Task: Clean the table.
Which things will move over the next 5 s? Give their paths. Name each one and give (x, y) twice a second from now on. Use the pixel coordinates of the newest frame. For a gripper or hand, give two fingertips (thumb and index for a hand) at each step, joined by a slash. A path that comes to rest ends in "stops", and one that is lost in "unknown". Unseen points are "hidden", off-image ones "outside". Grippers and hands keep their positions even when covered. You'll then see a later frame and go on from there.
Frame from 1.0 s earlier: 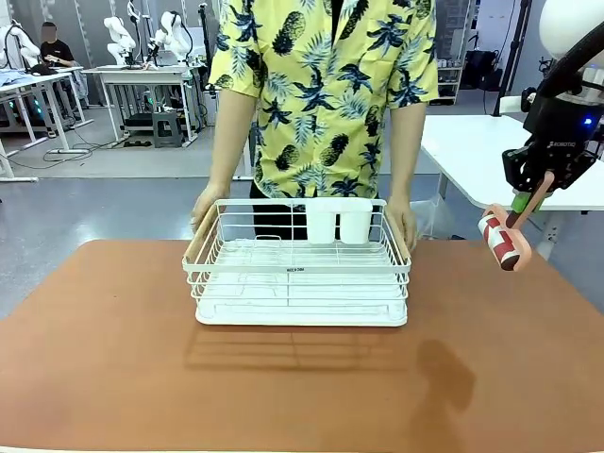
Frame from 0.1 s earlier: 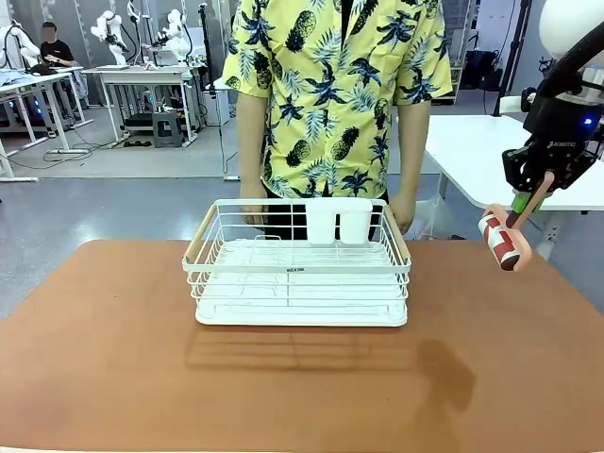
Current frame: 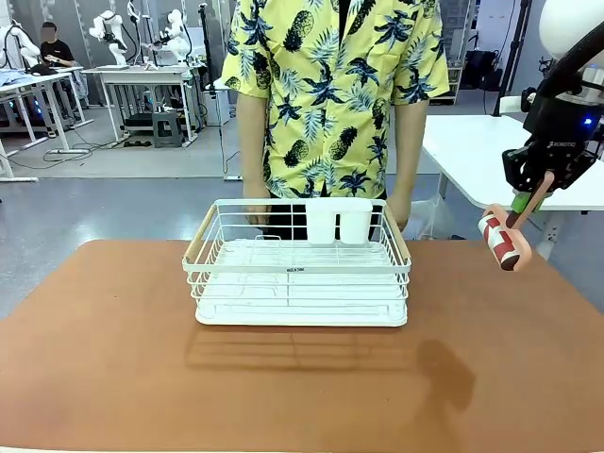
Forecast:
pink lint roller: (511, 230) (511, 228) (512, 220) (499, 220) (484, 223) (486, 239) (478, 261) (476, 268) (473, 274) (471, 281) (473, 289)
human hand on the left: (265, 221)/(261, 230) (255, 221)/(252, 230) (236, 224)/(234, 235) (245, 224)/(242, 235) (244, 224)/(239, 236) (246, 225)/(241, 236) (247, 225)/(243, 236) stops
human hand on the right: (389, 222)/(394, 233) (361, 220)/(363, 232) (340, 216)/(342, 228) (347, 217)/(348, 229) (348, 217)/(349, 229) (353, 218)/(354, 229) (356, 219)/(357, 230) stops
robot's right gripper: (530, 210)/(518, 210) (529, 210)/(518, 210) (534, 201)/(522, 198) (504, 204)/(497, 198) (495, 210)/(491, 203) (500, 231)/(496, 224) (489, 252)/(487, 244) (482, 266)/(480, 258) (488, 276)/(480, 247) (501, 294)/(487, 260) (517, 289)/(496, 255)

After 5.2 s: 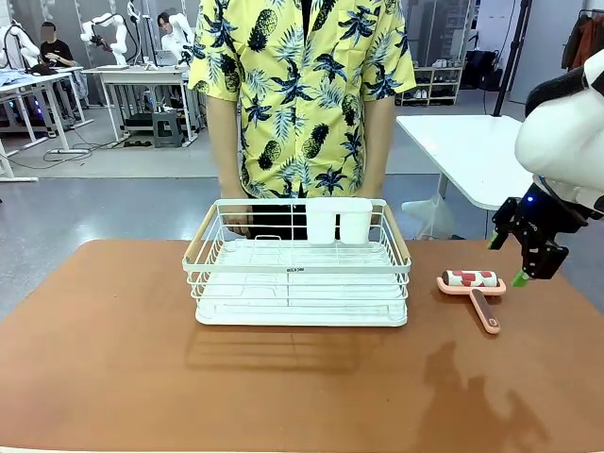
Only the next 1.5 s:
human hand on the right: (359, 220)/(360, 231) (355, 219)/(356, 230) (349, 218)/(350, 229) (346, 217)/(347, 228)

